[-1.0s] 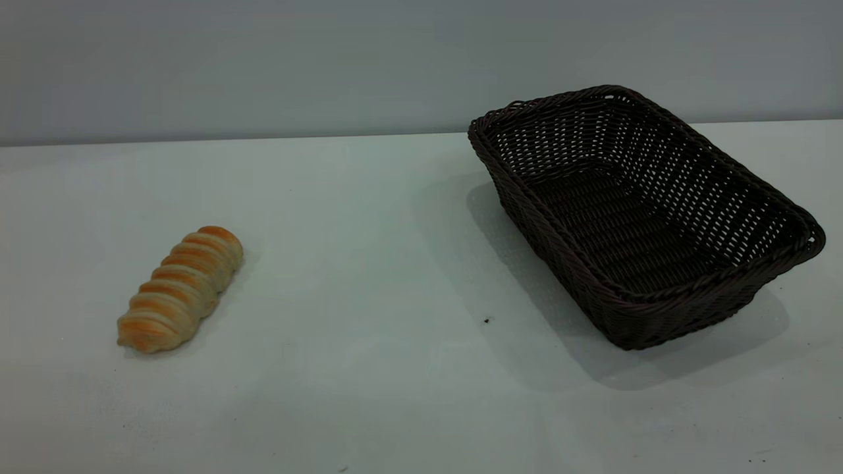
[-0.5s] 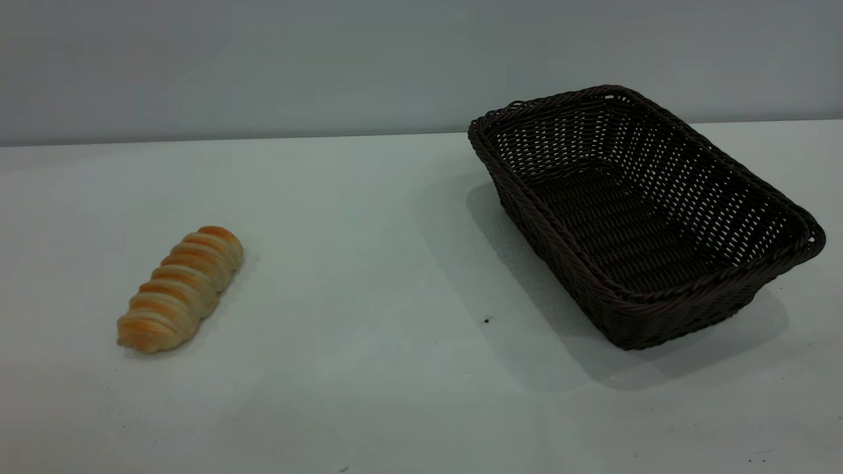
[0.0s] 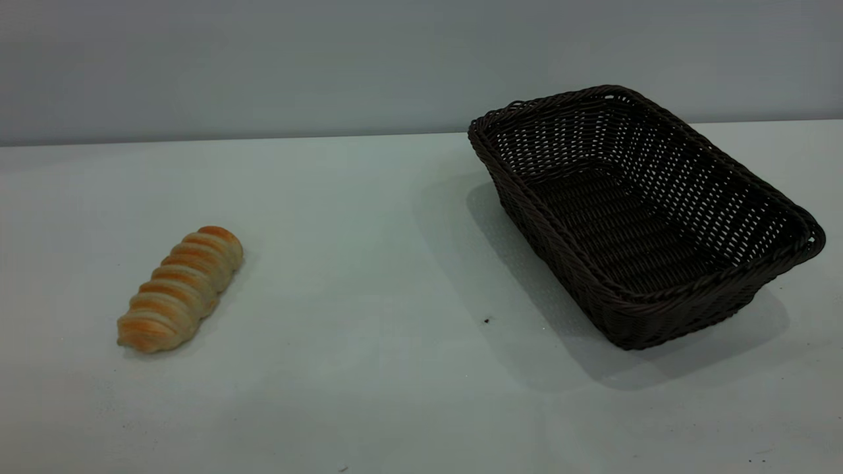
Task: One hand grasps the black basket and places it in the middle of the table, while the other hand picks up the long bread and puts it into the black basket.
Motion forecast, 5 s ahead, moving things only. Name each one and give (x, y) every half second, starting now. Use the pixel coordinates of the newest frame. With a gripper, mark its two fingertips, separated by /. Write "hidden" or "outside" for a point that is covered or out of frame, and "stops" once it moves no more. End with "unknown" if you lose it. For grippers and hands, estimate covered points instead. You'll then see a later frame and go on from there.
black wicker basket: (644, 217) (644, 217) (644, 217) (644, 217) (644, 217) (644, 217) (577, 197) (481, 207) (453, 230) stops
right gripper: outside outside outside outside (702, 229)/(753, 294) (698, 252)/(728, 301) (668, 266)/(686, 283) (609, 240)/(625, 248) (578, 250)/(594, 255) outside outside

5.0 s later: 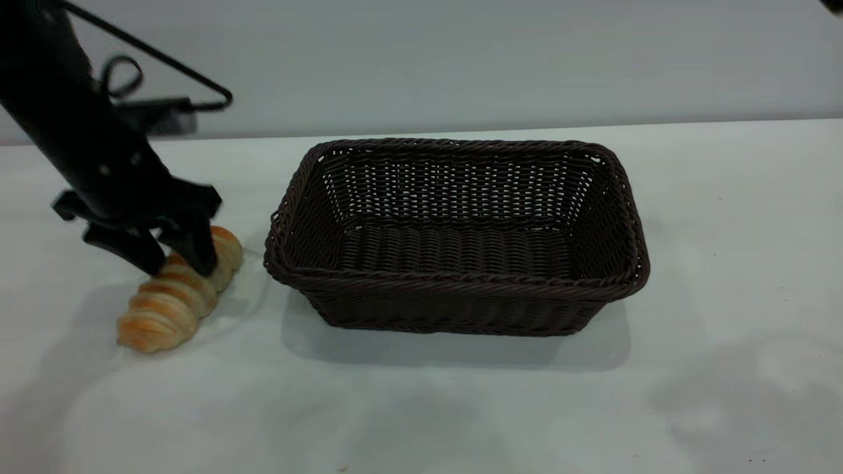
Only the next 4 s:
long ridged bread: (180, 288) (181, 250) (233, 125) (425, 218) (441, 254) stops
left gripper: (155, 273)/(208, 274) (169, 240)/(201, 246) (222, 114)/(251, 126) (418, 216)/(442, 227) (404, 148)/(464, 176) outside outside outside outside

